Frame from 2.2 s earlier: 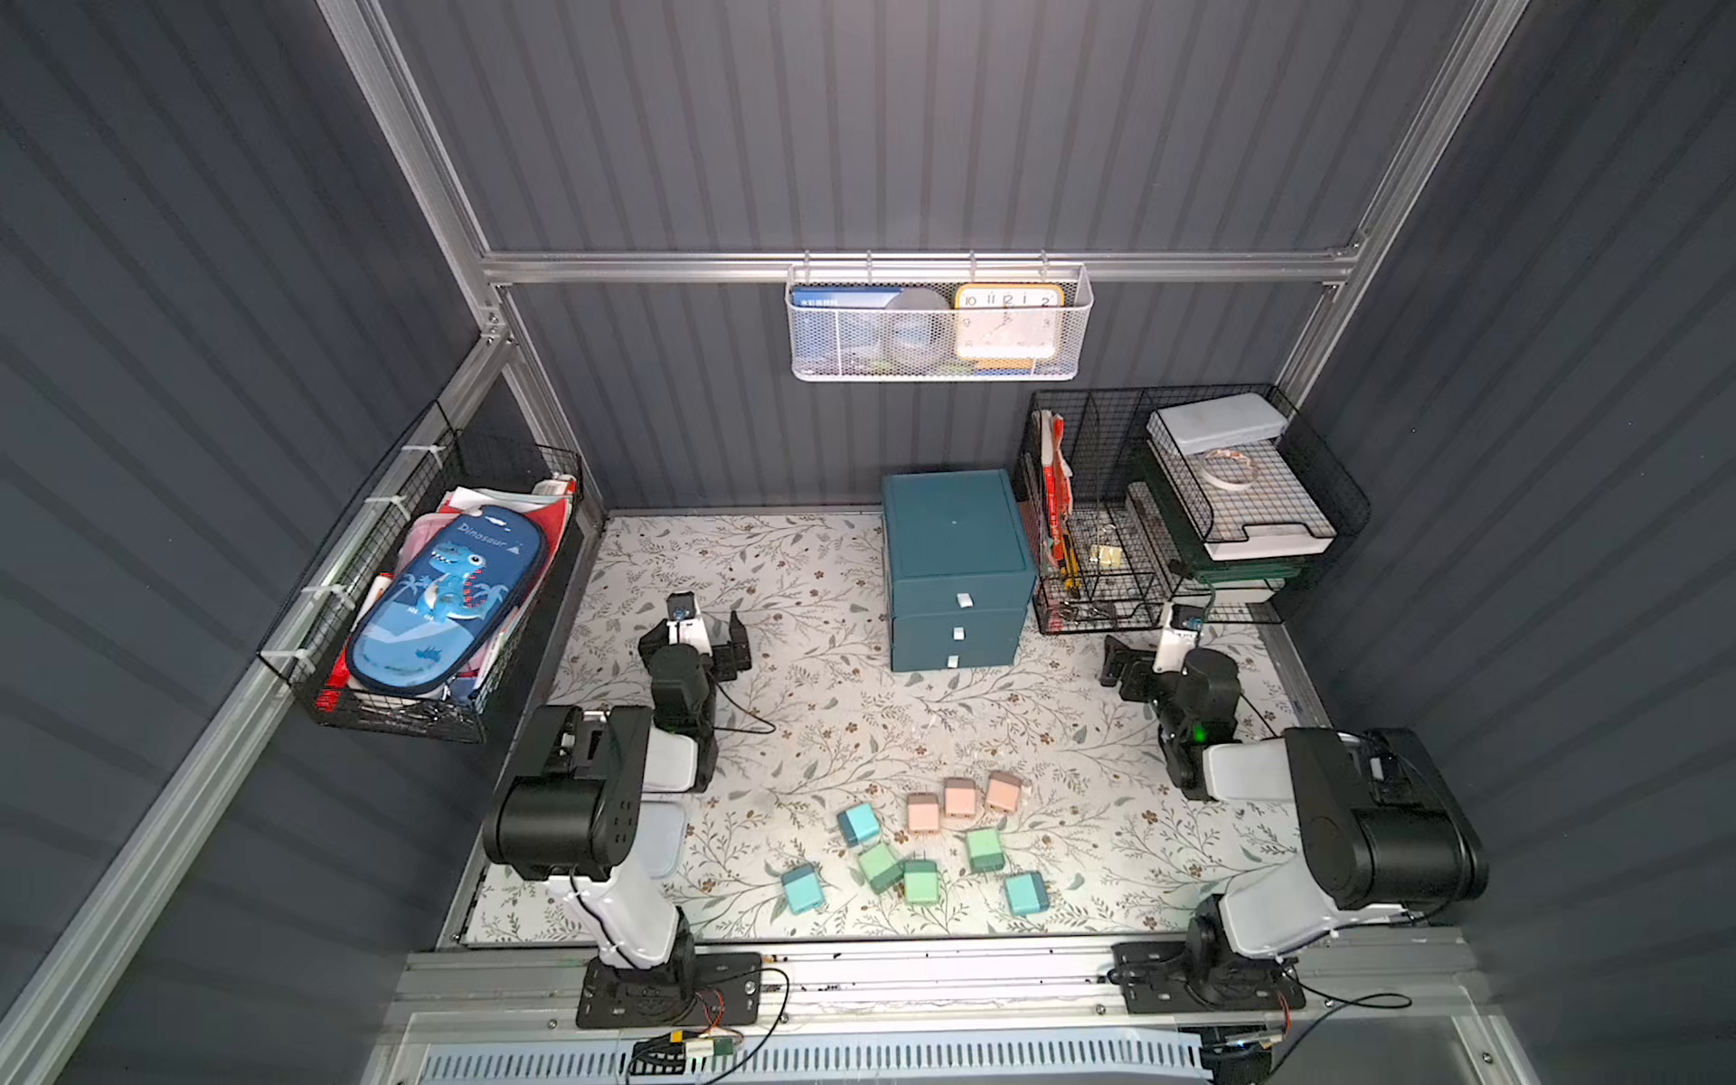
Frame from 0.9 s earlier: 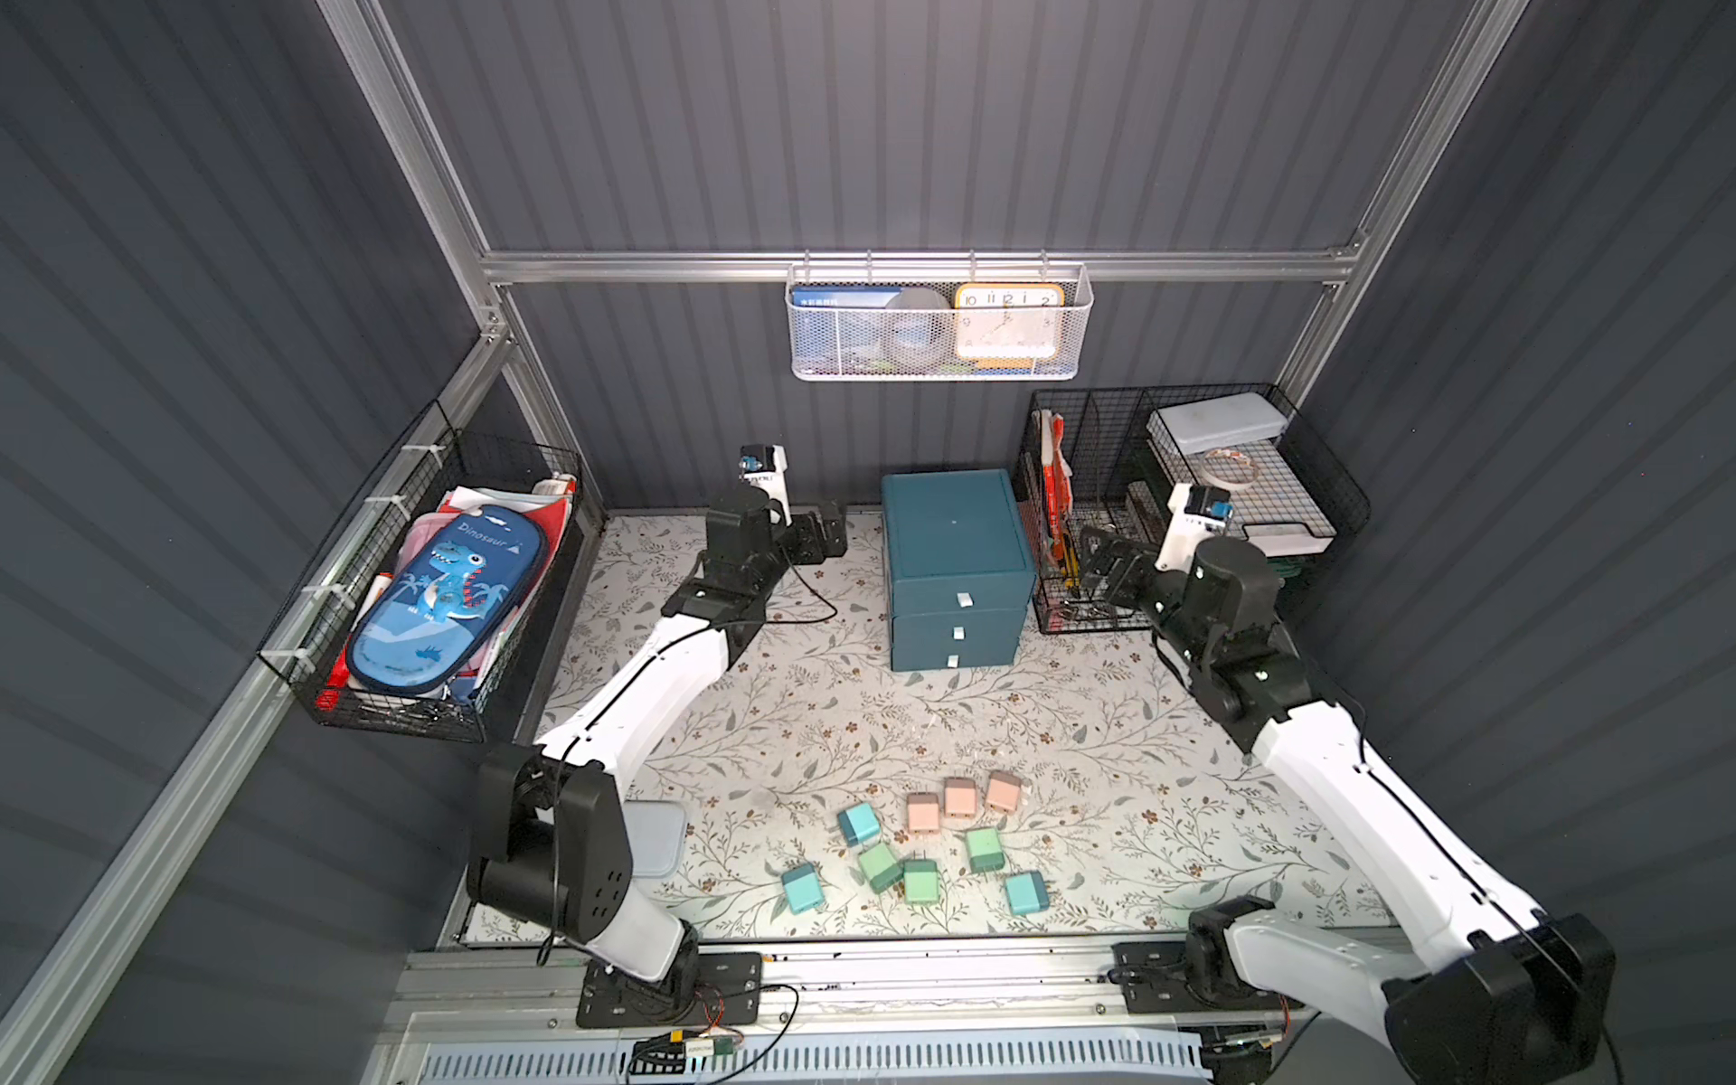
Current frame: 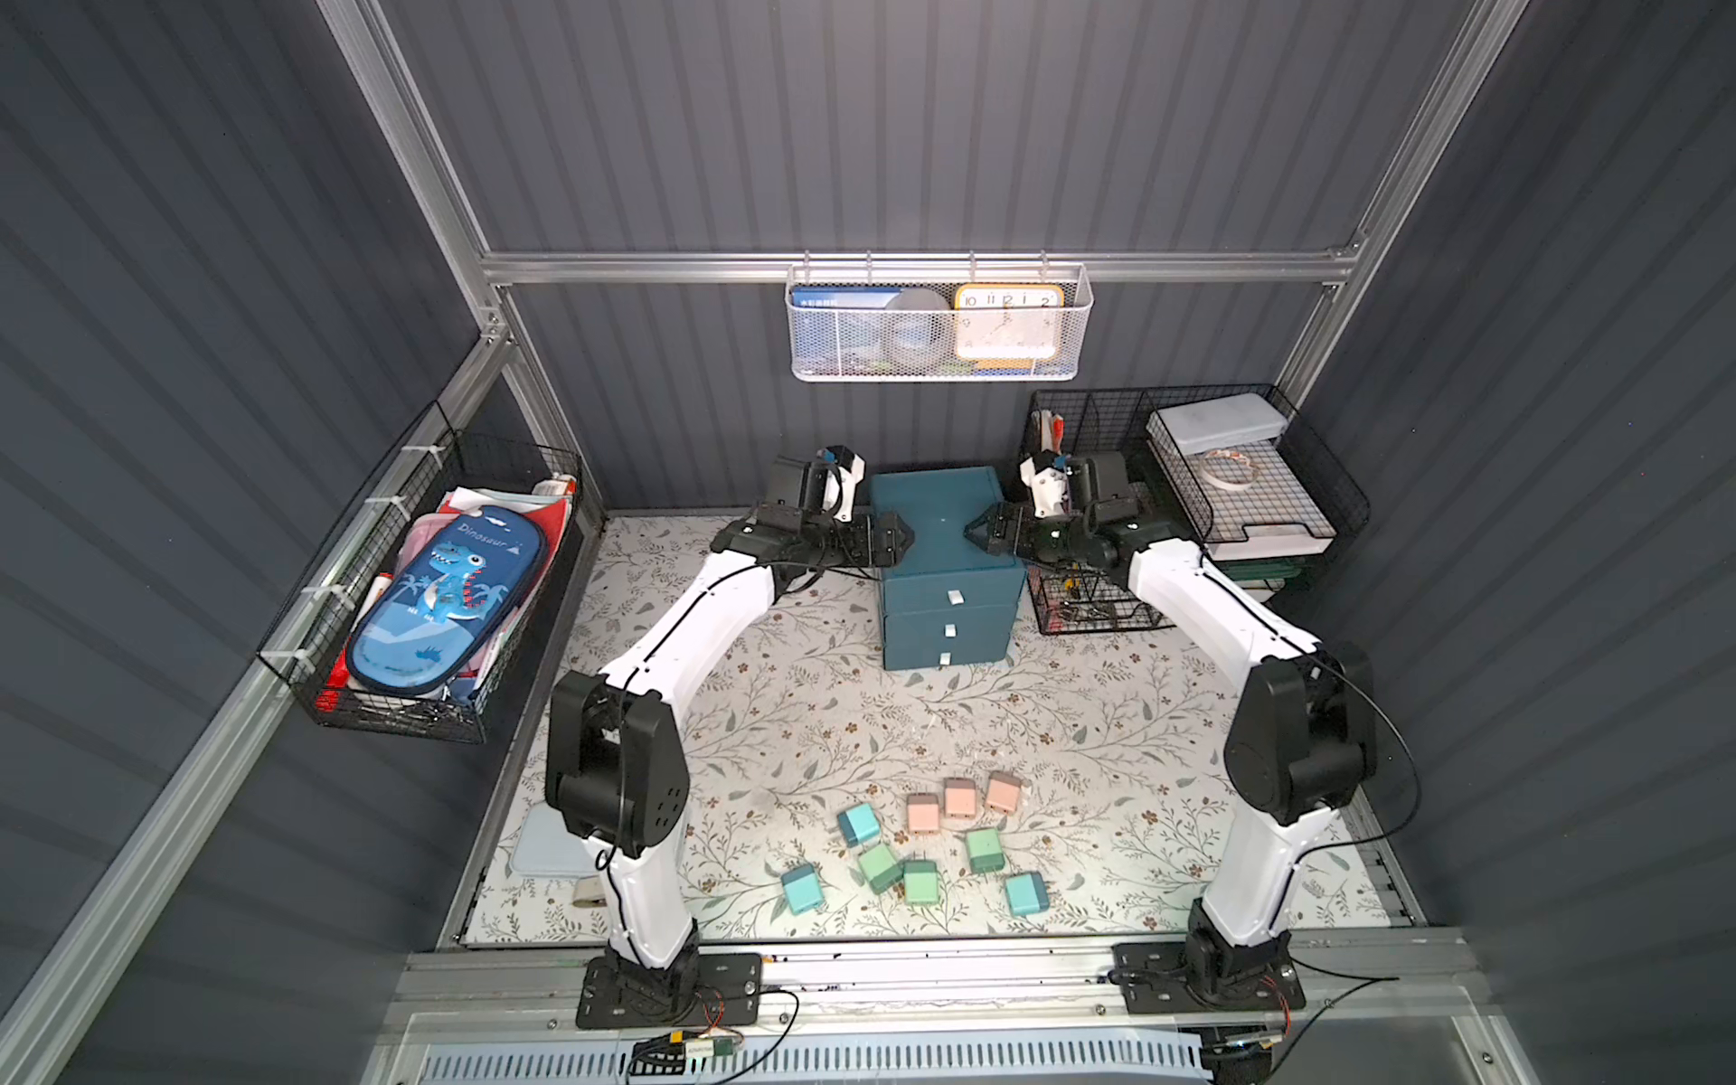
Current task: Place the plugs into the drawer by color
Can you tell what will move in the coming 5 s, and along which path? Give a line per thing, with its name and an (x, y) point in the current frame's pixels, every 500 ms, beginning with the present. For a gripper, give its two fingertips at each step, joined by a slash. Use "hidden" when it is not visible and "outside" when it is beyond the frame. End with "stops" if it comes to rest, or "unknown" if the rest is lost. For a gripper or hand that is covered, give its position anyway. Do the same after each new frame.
teal drawer cabinet: (947, 564) (892, 561) (880, 559) (879, 559) (879, 559) (879, 559) (883, 560) (896, 564) (903, 570) stops
robot's left gripper: (854, 534)/(910, 535) (826, 562)/(884, 561) (821, 550)/(880, 547) (800, 544)/(845, 535) (805, 553)/(850, 544) (804, 553)/(851, 544) (805, 555)/(852, 546) (805, 557)/(852, 548) (804, 557)/(852, 548) (813, 545)/(859, 535) (826, 523)/(871, 512)
robot's right gripper: (964, 534)/(1005, 543) (888, 492)/(925, 496) (912, 461)/(956, 466) (954, 551)/(975, 569) (927, 565)/(936, 579) (918, 569)/(921, 576) (921, 574)/(921, 574) (962, 633)/(962, 633) (961, 653)/(963, 654) (999, 575)/(1032, 582) (1039, 653)/(1074, 657)

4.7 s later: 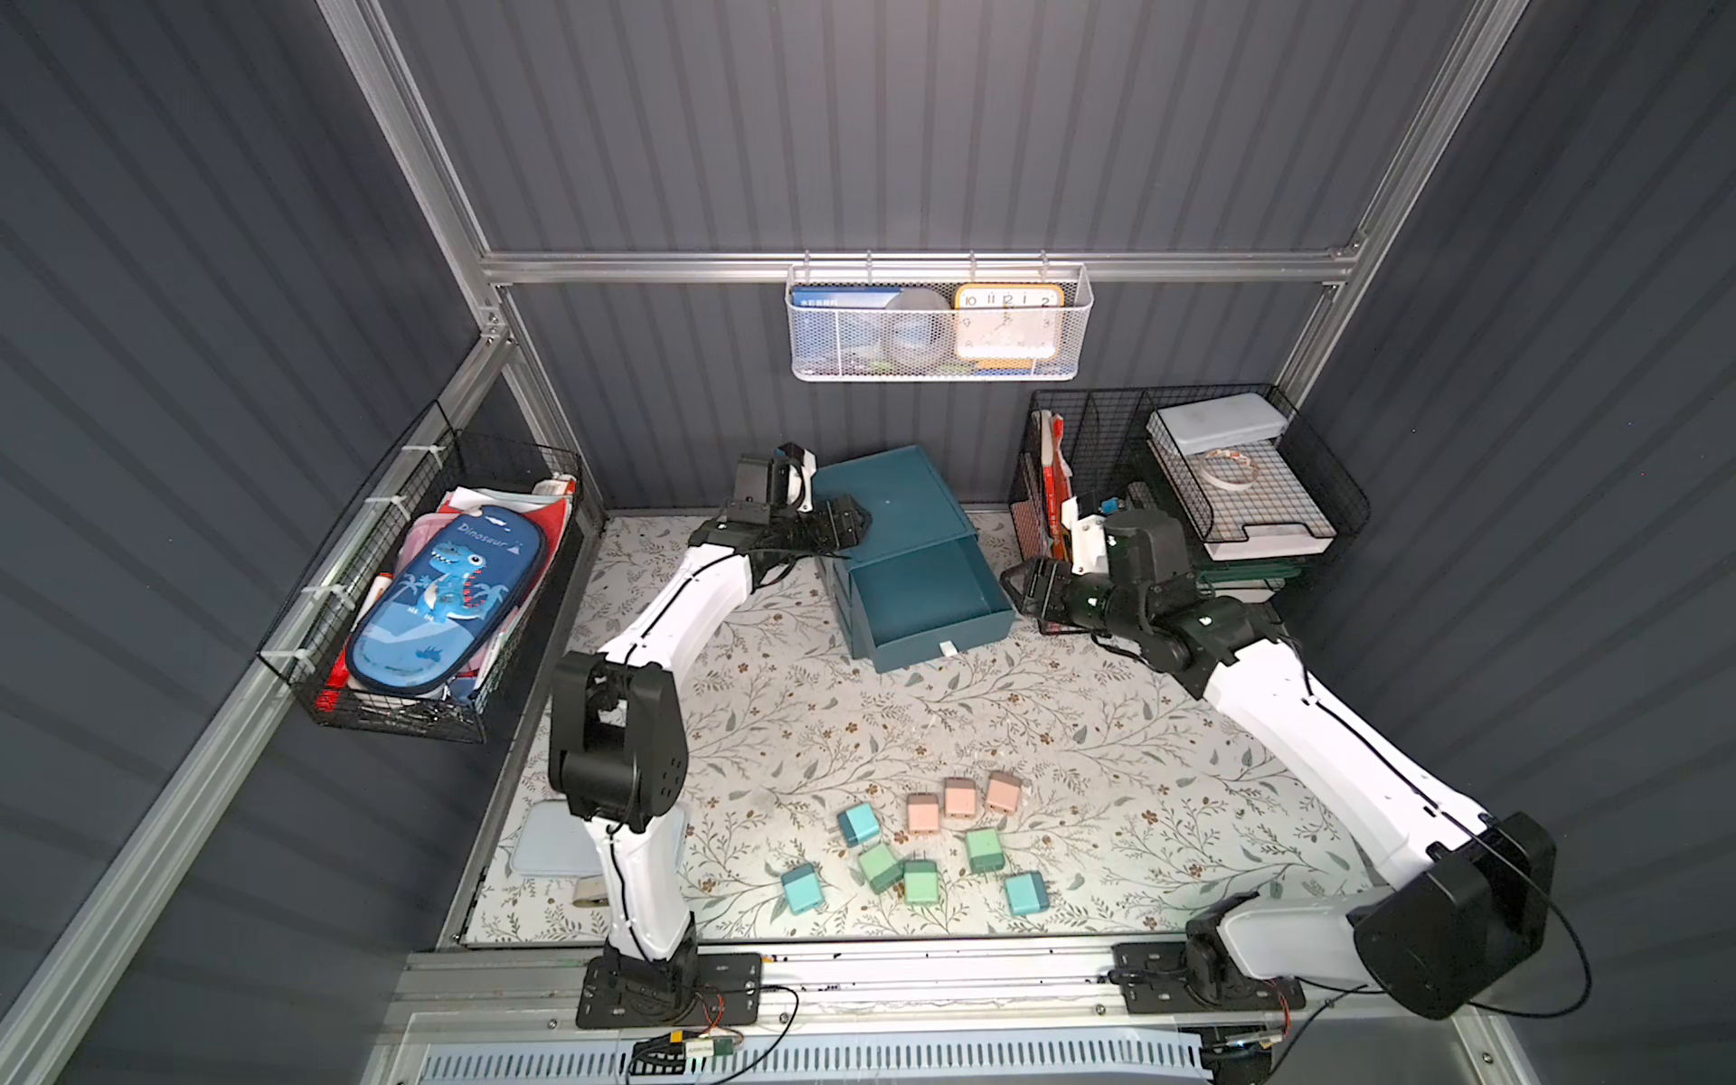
robot's left gripper: (822, 529)/(868, 518) (813, 516)/(862, 505) (810, 539)/(860, 528) (809, 539)/(860, 530) (809, 539)/(860, 530) (806, 540)/(858, 530) (789, 525)/(846, 517) stops
robot's right gripper: (1002, 578)/(1036, 582) (1039, 740)/(1076, 742) (998, 785)/(1048, 791) (993, 786)/(1038, 795) (986, 785)/(1032, 794) (992, 789)/(1021, 793) (1009, 783)/(1038, 786) (1027, 670)/(1058, 669) (945, 563)/(973, 554) (947, 580)/(973, 569) (944, 601)/(968, 592)

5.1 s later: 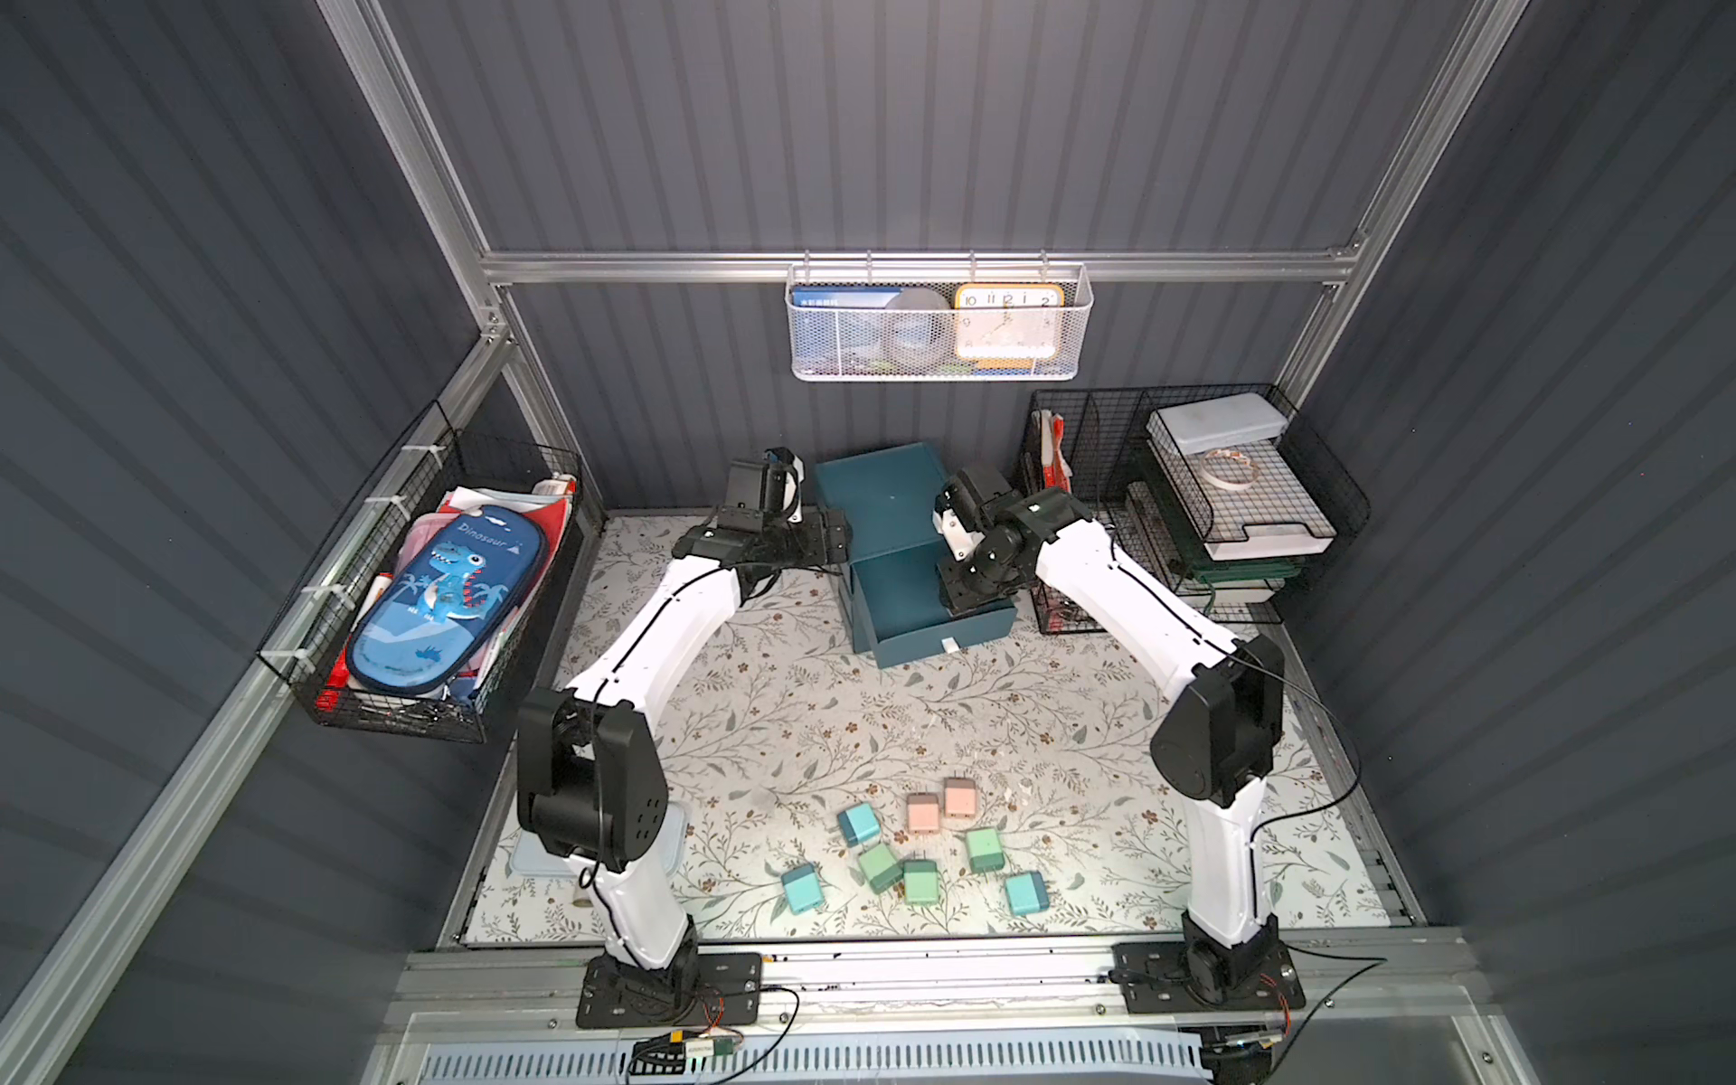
robot's right gripper: (944, 600)/(969, 590) (935, 565)/(976, 550) (1007, 679)/(1041, 663) (951, 836)/(985, 809) (958, 817)/(996, 793) (984, 777)/(1022, 762) (950, 770)/(990, 753) (953, 768)/(983, 753) (971, 727)/(998, 715) (921, 590)/(949, 579) (918, 610)/(943, 599)

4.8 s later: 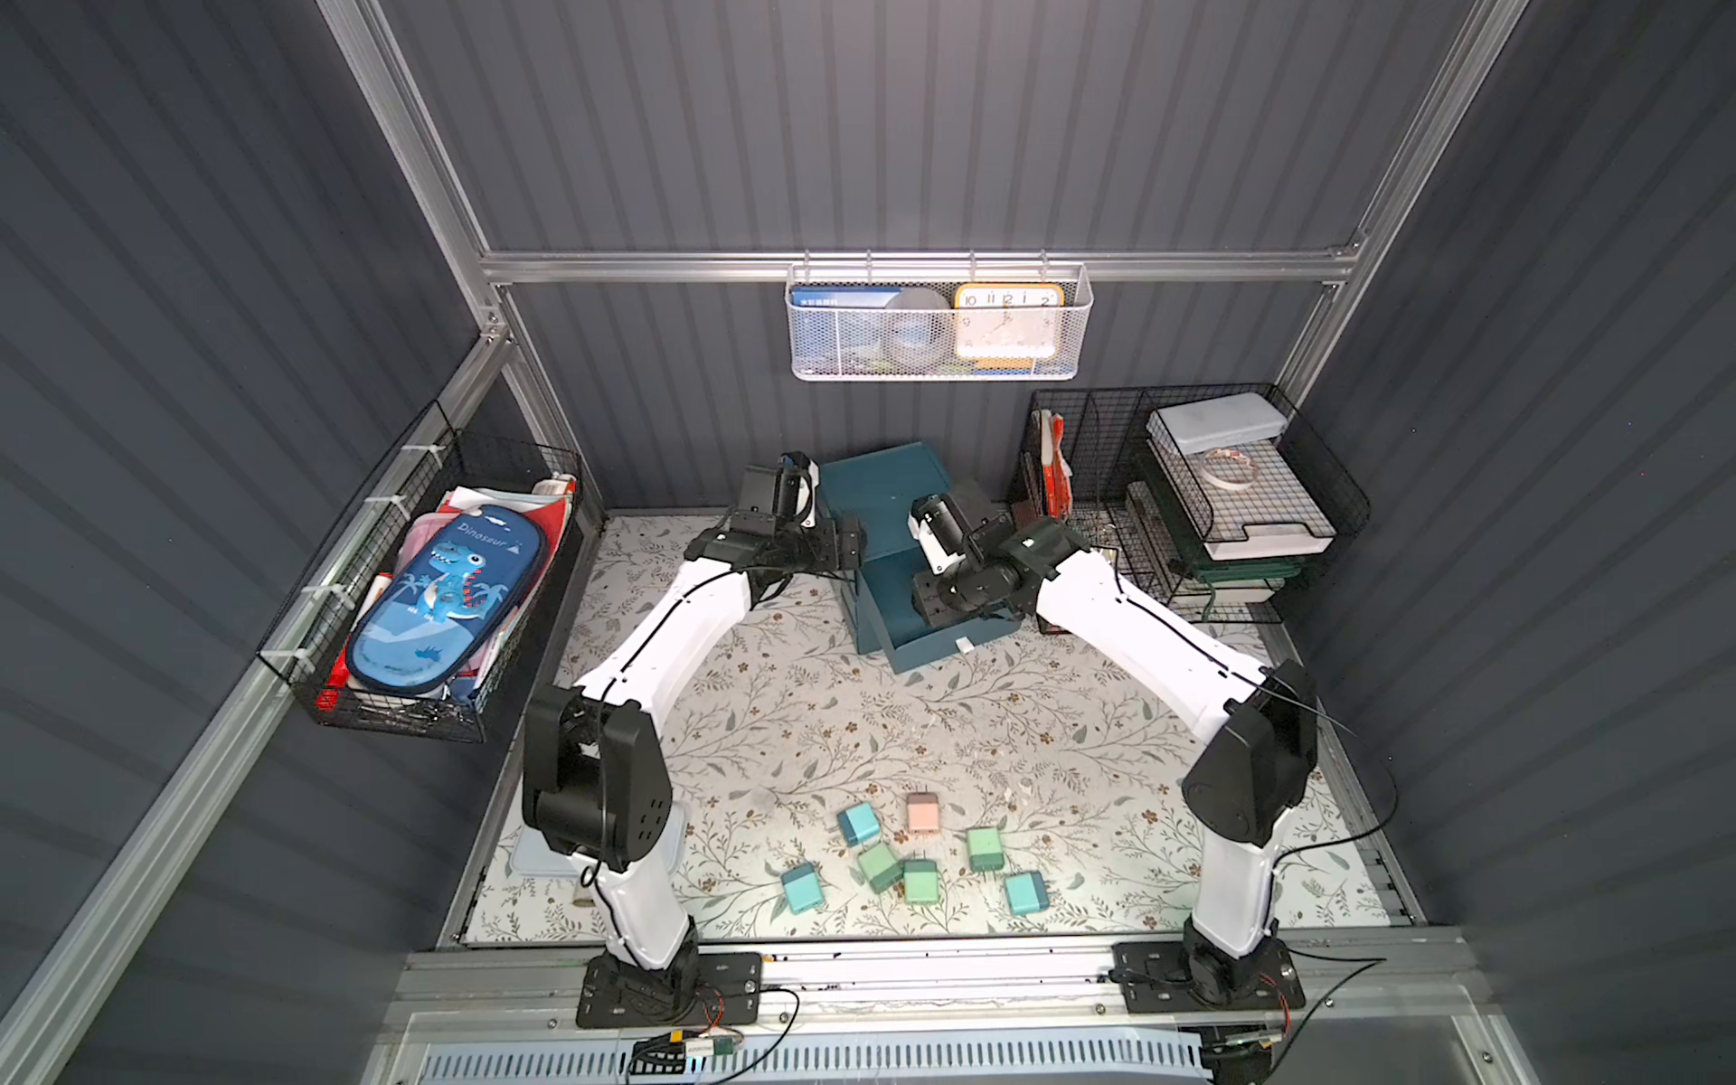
robot's right gripper: (916, 605)/(942, 594) (914, 611)/(950, 594) (926, 576)/(970, 559) (923, 762)/(970, 747) (902, 818)/(953, 812) (900, 820)/(951, 811) (894, 817)/(941, 808) (910, 811)/(939, 806) (919, 786)/(950, 780) (899, 591)/(929, 582) (885, 620)/(910, 607)

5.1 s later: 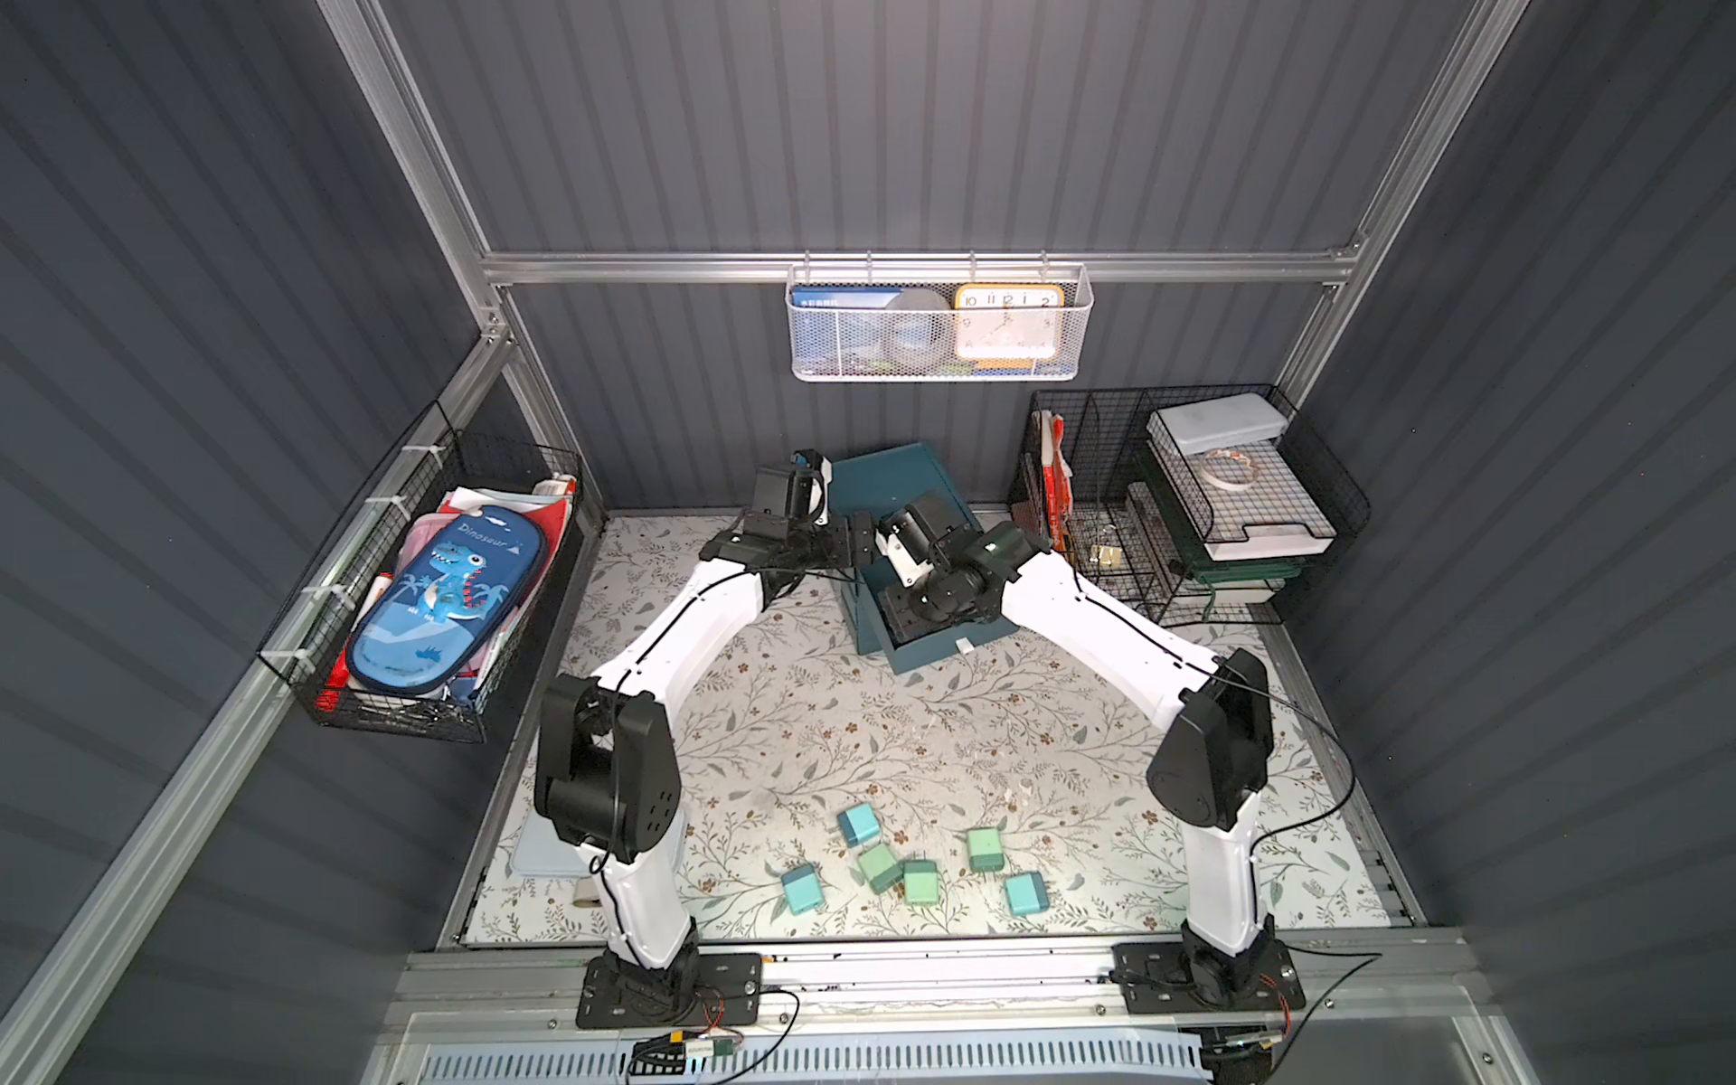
robot's right gripper: (885, 622)/(914, 608) (905, 593)/(936, 579) (968, 670)/(968, 670) (935, 608)/(935, 608) (909, 565)/(910, 565) (920, 582)/(927, 585) (918, 587)/(923, 597) (906, 586)/(910, 595) (913, 606)/(913, 606) (927, 659)/(928, 659) (928, 679)/(929, 679)

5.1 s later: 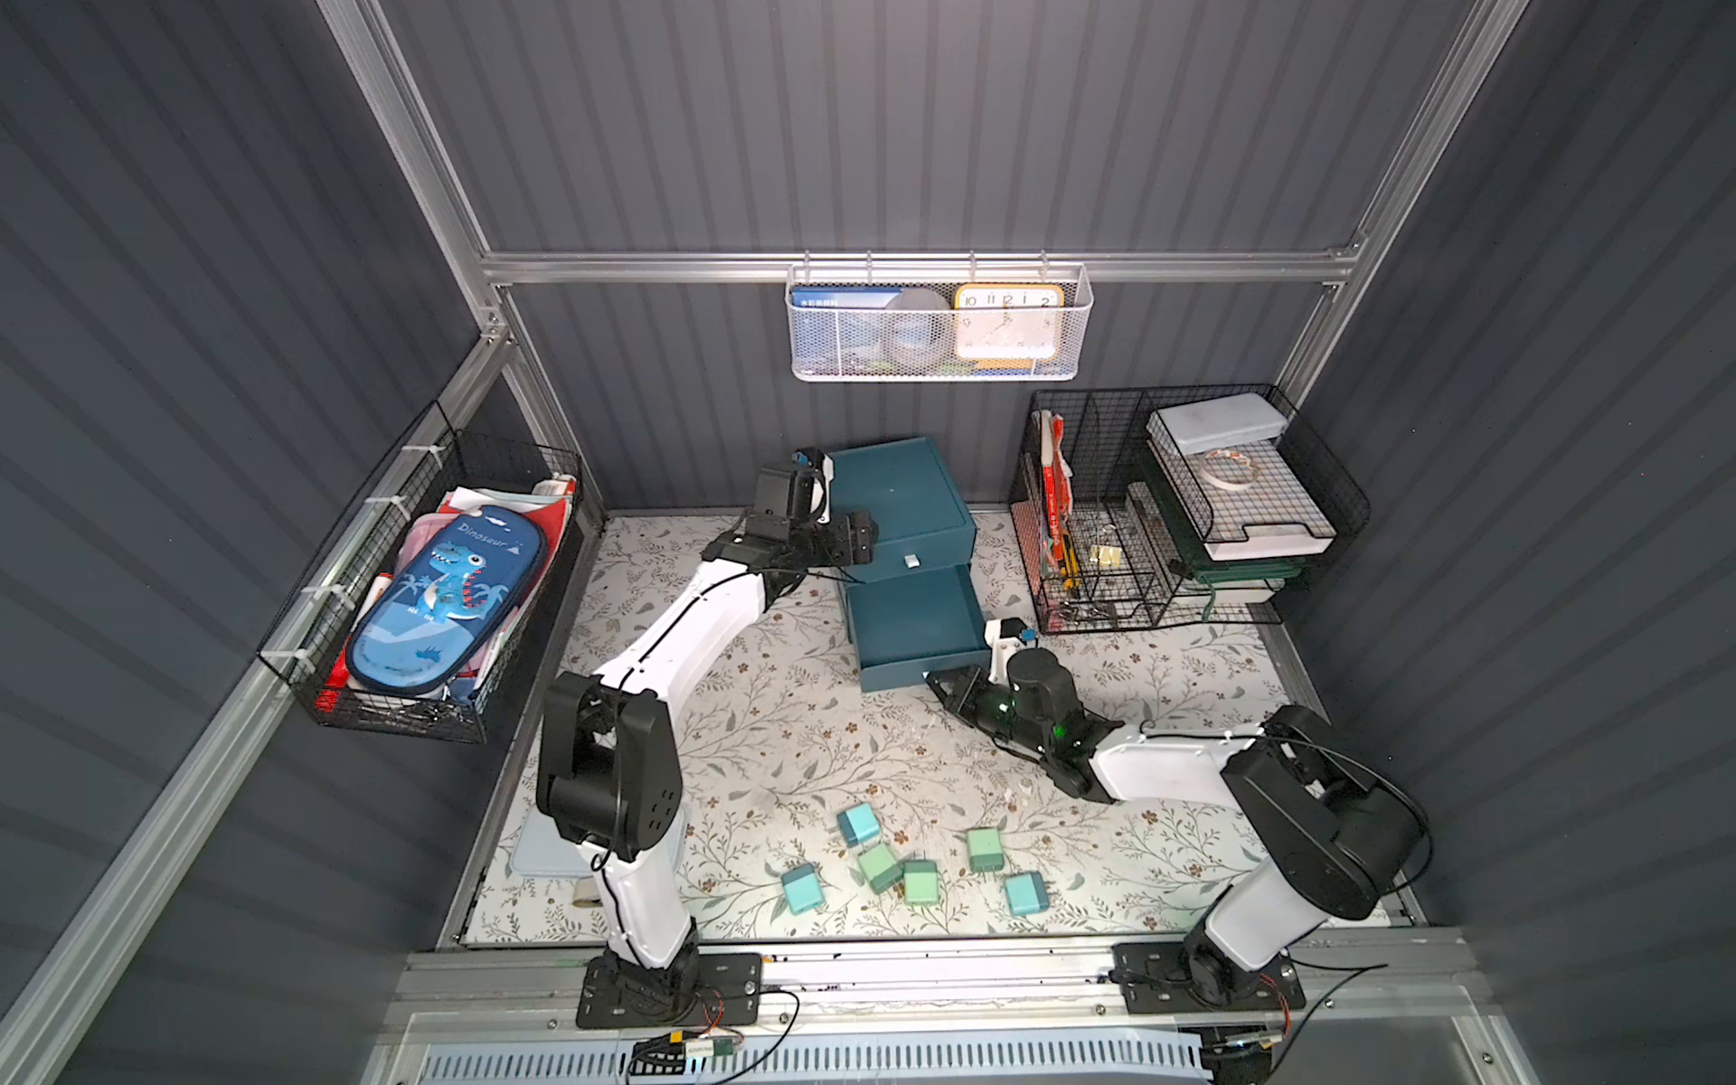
robot's right gripper: (928, 679)/(929, 680) (875, 766)/(899, 755) (859, 843)/(887, 807) (843, 827)/(874, 790) (837, 811)/(868, 779) (848, 816)/(881, 783) (851, 808)/(873, 787) (910, 630)/(938, 619) (935, 614)/(960, 605) (936, 629)/(960, 620) (928, 626)/(963, 612)

